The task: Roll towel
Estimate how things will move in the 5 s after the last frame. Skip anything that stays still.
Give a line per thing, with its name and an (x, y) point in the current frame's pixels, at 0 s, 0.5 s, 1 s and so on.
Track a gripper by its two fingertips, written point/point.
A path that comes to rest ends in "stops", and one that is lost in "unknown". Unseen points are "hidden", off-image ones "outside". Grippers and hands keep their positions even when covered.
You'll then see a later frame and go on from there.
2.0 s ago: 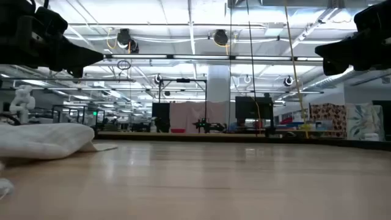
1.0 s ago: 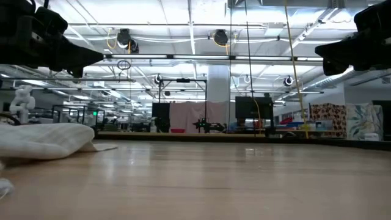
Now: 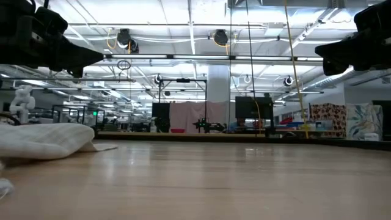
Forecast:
robot's left gripper: (102, 58)/(101, 58) (102, 58)/(101, 58) (102, 58)/(101, 58) (102, 58)/(101, 58) (102, 58)/(101, 58) (102, 56)/(101, 56) (103, 54)/(102, 52) (106, 30)/(105, 29) (114, 61)/(112, 58) (108, 126)/(102, 128) (111, 150)/(107, 154)
robot's right gripper: (316, 51)/(316, 51) (316, 51)/(316, 51) (316, 51)/(316, 51) (316, 41)/(316, 41) outside outside outside (262, 49)/(262, 49) (252, 106)/(252, 106) (245, 114)/(245, 114) (251, 110)/(251, 110)

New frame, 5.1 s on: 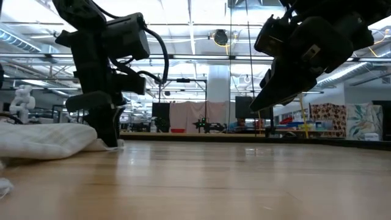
cream plaid towel: (43, 144) (64, 136) (93, 122) (95, 118) (97, 117) (146, 124) (168, 126) (191, 124) (216, 120) (241, 117) (237, 117)
robot's left gripper: (113, 150)/(111, 152) (146, 106)/(146, 106) (183, 30)/(183, 30) (188, 10)/(188, 10) outside (182, 40)/(182, 36) (132, 108)/(130, 101) (123, 114)/(128, 113) (142, 106)/(149, 104) (179, 71)/(179, 57) (181, 109)/(181, 107)
robot's right gripper: (251, 109)/(251, 109) (229, 79)/(229, 79) (210, 66)/(210, 66) (192, 82)/(194, 91) (178, 47)/(178, 47) (224, 21)/(224, 21) (235, 37)/(235, 37) (253, 8)/(253, 8) (285, 34)/(285, 34) (249, 11)/(249, 11) (243, 2)/(243, 2)

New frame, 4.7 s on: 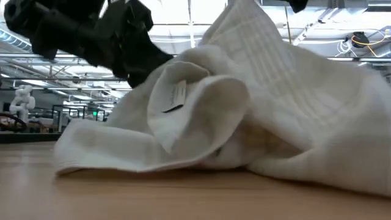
cream plaid towel: (243, 114) (232, 119) (231, 121) (249, 109) (254, 106) (240, 104) (220, 105) (201, 111) (205, 116) (202, 117) (193, 116)
robot's left gripper: (184, 87)/(185, 76) (182, 100)/(182, 100) (171, 93)/(170, 91) (171, 115)/(168, 111) (197, 99)/(197, 93) (212, 72)/(212, 72) (162, 37)/(163, 38) (152, 73)/(154, 73) (133, 117)/(130, 124) (131, 140)/(130, 142) (150, 41)/(150, 41)
robot's right gripper: outside (246, 9)/(246, 9) (252, 17)/(252, 17) outside outside outside (278, 33)/(278, 33) (236, 55)/(236, 55) (228, 61)/(228, 61) (230, 64)/(230, 64) (240, 59)/(240, 62)

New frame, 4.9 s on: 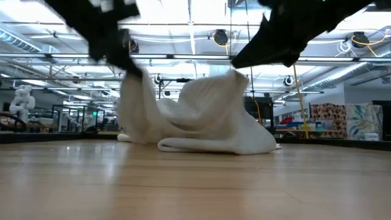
cream plaid towel: (194, 118) (187, 109) (179, 101) (176, 91) (179, 86) (181, 100) (179, 109) (186, 115) (179, 119) (177, 120) (175, 122)
robot's left gripper: (146, 69)/(146, 69) outside outside outside outside (141, 5)/(141, 5) (148, 27)/(148, 27) (153, 43)/(154, 43) stops
robot's right gripper: (234, 63)/(235, 64) (266, 92)/(263, 92) (255, 149)/(256, 140) (269, 34)/(269, 34) (275, 10)/(275, 10) (276, 63)/(276, 63) (273, 68)/(274, 69) (250, 61)/(252, 63) (267, 66)/(269, 70) (224, 97)/(221, 92) (206, 124)/(207, 112)

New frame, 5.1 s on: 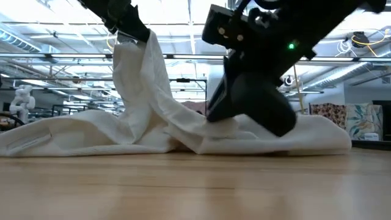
cream plaid towel: (175, 123) (179, 123) (183, 123) (186, 123) (184, 123) (182, 124) (182, 124) (184, 125) (186, 124) (188, 121) (188, 118)
robot's left gripper: (155, 43)/(155, 43) (155, 47)/(155, 47) (158, 66)/(160, 64) (158, 78)/(160, 80) (127, 89)/(125, 94) (125, 76)/(123, 82) (141, 60)/(144, 58) (183, 82)/(193, 85) (198, 97)/(200, 97) (193, 65)/(193, 65) (191, 56)/(192, 56)
robot's right gripper: (211, 116)/(211, 110) (226, 61)/(226, 61) (225, 75)/(225, 75) (222, 83)/(222, 83) (222, 84)/(222, 84) (221, 86)/(221, 86) (220, 86)/(220, 86) (219, 85)/(219, 85) (220, 85)/(220, 85) (239, 81)/(239, 79) (212, 66)/(219, 64)

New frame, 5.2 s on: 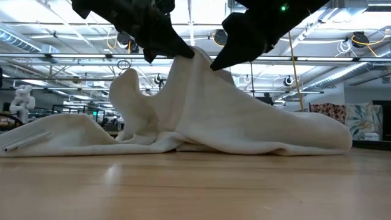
cream plaid towel: (188, 117) (188, 118) (189, 117) (190, 116) (191, 115) (193, 117) (195, 120) (195, 120) (195, 120) (198, 120) (200, 120)
robot's left gripper: (192, 55)/(192, 55) (190, 59)/(190, 59) (194, 54)/(194, 54) (194, 54)/(194, 53) (192, 57)/(192, 57) (159, 88)/(160, 86) (115, 95)/(115, 94) (102, 99)/(105, 95) (99, 124)/(104, 118) (128, 122)/(140, 121) (140, 123)/(141, 123)
robot's right gripper: (214, 68)/(221, 64) (216, 53)/(216, 53) (226, 44)/(226, 43) (217, 80)/(222, 75) (220, 51)/(221, 51) (240, 57)/(240, 57) (249, 66)/(249, 66) stops

